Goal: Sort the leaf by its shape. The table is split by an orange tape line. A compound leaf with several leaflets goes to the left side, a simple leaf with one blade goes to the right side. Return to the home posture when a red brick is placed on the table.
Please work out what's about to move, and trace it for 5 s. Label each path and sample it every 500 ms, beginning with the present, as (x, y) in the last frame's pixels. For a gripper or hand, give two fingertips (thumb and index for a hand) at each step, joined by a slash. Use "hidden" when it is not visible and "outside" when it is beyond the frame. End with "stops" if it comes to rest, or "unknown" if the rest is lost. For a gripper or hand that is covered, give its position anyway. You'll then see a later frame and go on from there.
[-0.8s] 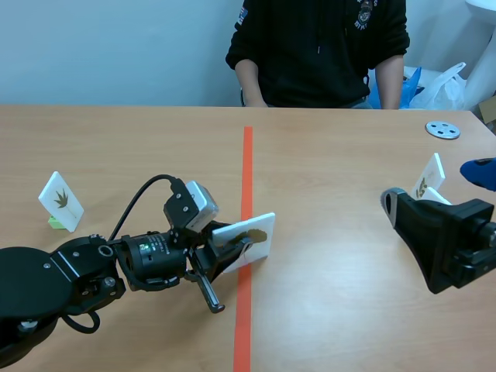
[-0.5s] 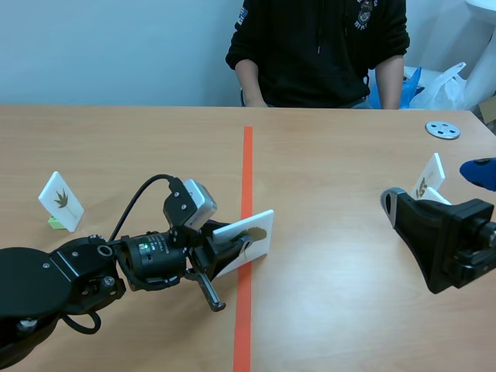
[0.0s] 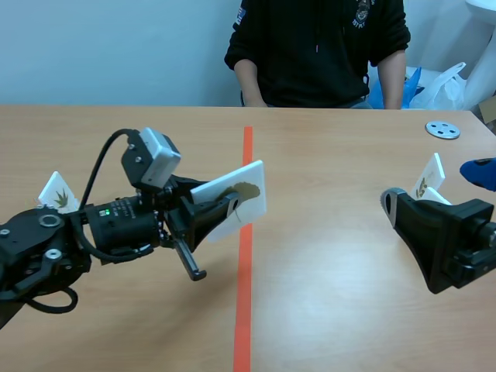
white card with fan-shaped leaf: (231, 202) (179, 219) (110, 231) (64, 232) (50, 239) stops
red and green brick flower: hidden hidden hidden (387, 100) (443, 104) (401, 109) hidden hidden (274, 117) (240, 220) (242, 221)
hand on the left: outside outside outside outside outside (300, 109)/(293, 115) (335, 104)/(341, 109) (329, 109)/(326, 117) (276, 98)/(263, 126) (219, 200)/(215, 224) (268, 167)/(213, 182)
hand on the right: outside (418, 94)/(424, 98) outside (386, 98)/(391, 97) (442, 105)/(450, 100) (392, 106)/(408, 109) (332, 103)/(339, 110) (338, 102)/(346, 111) outside outside outside
robot's left gripper: (237, 197)/(237, 197) (185, 211)/(186, 211) (93, 211)/(94, 211) (67, 226)/(68, 226) (43, 232)/(49, 231) (29, 211)/(59, 207) (11, 129)/(76, 133) (86, 168)/(142, 208) (85, 172)/(140, 208) stops

